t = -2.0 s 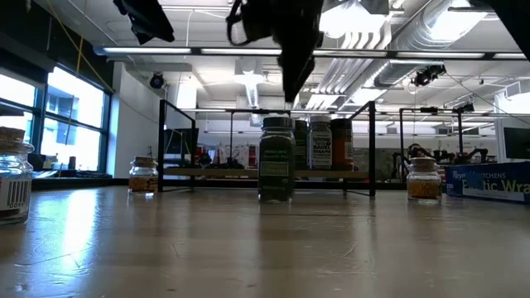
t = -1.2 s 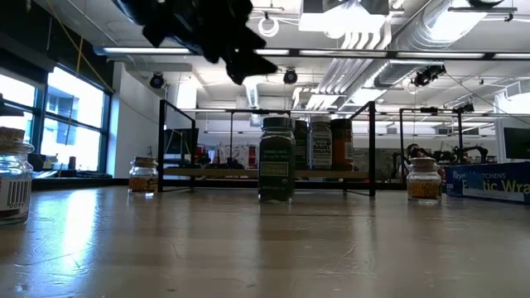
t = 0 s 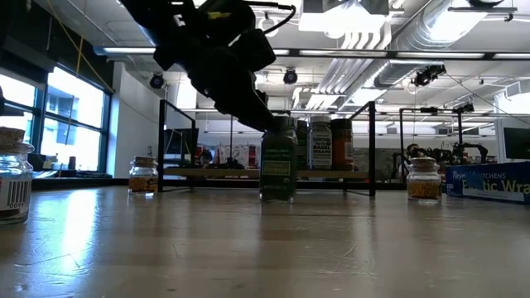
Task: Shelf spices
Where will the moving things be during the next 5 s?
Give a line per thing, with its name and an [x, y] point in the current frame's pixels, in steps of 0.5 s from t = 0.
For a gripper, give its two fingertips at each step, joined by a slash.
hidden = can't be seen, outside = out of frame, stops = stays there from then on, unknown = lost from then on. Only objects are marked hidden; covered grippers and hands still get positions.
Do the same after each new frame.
green oregano jar: [279, 159] [293, 123] [315, 184] [317, 184] [287, 184] [248, 185] [246, 185] [238, 183] [253, 78] [255, 9] [253, 2]
robot's left gripper: [284, 134]/[279, 129] [290, 98]/[292, 95] [280, 108]/[280, 107] [307, 138]/[307, 138] [304, 178]/[304, 178] [269, 114]/[269, 113] [266, 151]/[239, 153] [243, 191]/[221, 192] [261, 97]/[267, 89] [255, 11]/[268, 4] outside

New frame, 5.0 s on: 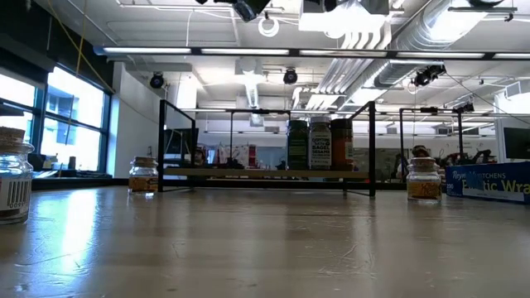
green oregano jar: [253, 2] [251, 3] [282, 19] [263, 81] [245, 143] [241, 156] [241, 156] [242, 156] stops
robot's left gripper: outside [255, 3]/outside [207, 38]/[214, 24] [186, 34]/[187, 16] [182, 37]/[182, 18] [182, 31]/[174, 8] [240, 51]/[218, 22] [263, 128]/[238, 114] [278, 137]/[264, 125] [287, 118]/[281, 112] [270, 131]/[273, 126]
robot's right gripper: outside outside outside/[277, 17] [259, 94]/[251, 109] [238, 112]/[229, 120] [264, 38]/[252, 54] outside/[376, 14] outside/[423, 8] outside/[424, 11] outside/[428, 18] outside/[433, 18]

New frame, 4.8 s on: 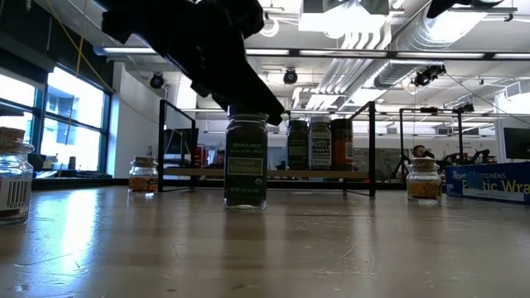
green oregano jar: [246, 156] [245, 156] [243, 179] [242, 186] [241, 188] [245, 188] [249, 169] [247, 123] [259, 81] [272, 40] [278, 34]
robot's left gripper: [281, 122]/[281, 115] [270, 122]/[274, 116] [261, 96]/[261, 94] [205, 84]/[175, 76] [187, 142]/[203, 102] [195, 194]/[229, 184] [207, 206]/[238, 203] [196, 141]/[220, 112] [248, 1]/outside [247, 24]/outside [251, 31]/[275, 5]
robot's right gripper: outside/[431, 18] outside/[433, 18] outside/[427, 20] outside/[423, 21] outside/[420, 21] [447, 2]/[436, 22] outside/[450, 14] outside outside [301, 22]/[282, 26] [284, 54]/[272, 50]

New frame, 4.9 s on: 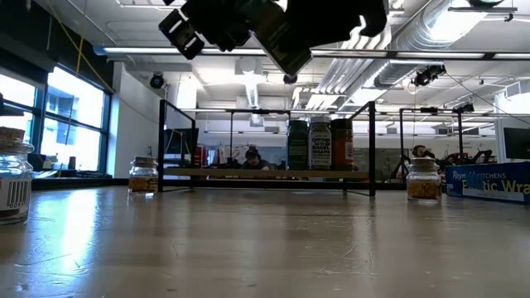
green oregano jar: [274, 32] [292, 38] hidden hidden hidden hidden hidden hidden hidden hidden hidden
robot's left gripper: [250, 26]/[274, 1] [254, 36]/outside outside outside outside outside outside outside outside outside outside
robot's right gripper: [285, 52]/[270, 46] [302, 65]/[293, 72] outside outside outside outside outside outside outside outside outside

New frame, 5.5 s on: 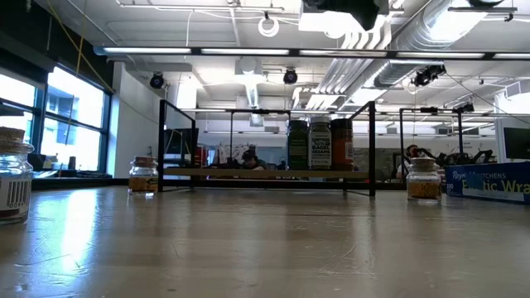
green oregano jar: hidden [291, 36] [292, 105] [293, 137] [296, 141] [297, 139] [291, 142] [291, 142] [291, 142] [291, 142] [296, 142]
robot's left gripper: outside [280, 8]/outside [292, 92]/[295, 89] [291, 116]/[293, 117] [294, 119]/[294, 121] [295, 116]/[296, 119] [294, 116]/[295, 119] [303, 97]/[305, 99] [260, 112]/[264, 105] [272, 149]/[272, 149] [281, 147]/[281, 147]
robot's right gripper: outside/[316, 8] outside/[336, 27] outside/[359, 20] outside/[363, 16] outside/[363, 17] outside/[363, 17] outside/[363, 17] outside/[363, 17] outside/[361, 23] stops

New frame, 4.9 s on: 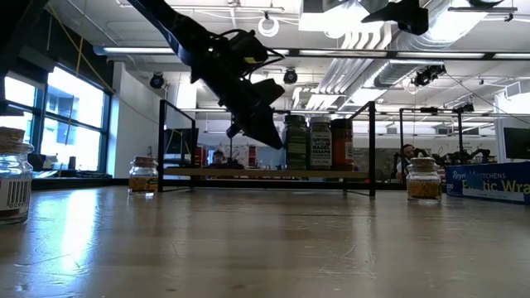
robot's left gripper: [280, 147]/[280, 147] [285, 140]/[285, 140] [275, 145]/[275, 145] [287, 146]/[287, 146] [277, 138]/[277, 138] [195, 61]/[195, 60] [146, 65]/[154, 59] [118, 130]/[131, 136] [115, 165]/[133, 165] [129, 158]/[132, 144] [138, 156]/[144, 150]
robot's right gripper: outside/[362, 22] outside/[362, 22] outside/[362, 23] outside/[364, 26] outside/[387, 37] [441, 64]/[435, 81] [453, 96]/[442, 105] [462, 75]/[458, 96] [424, 41]/[436, 64] [418, 43]/[433, 65] [416, 43]/[432, 66]

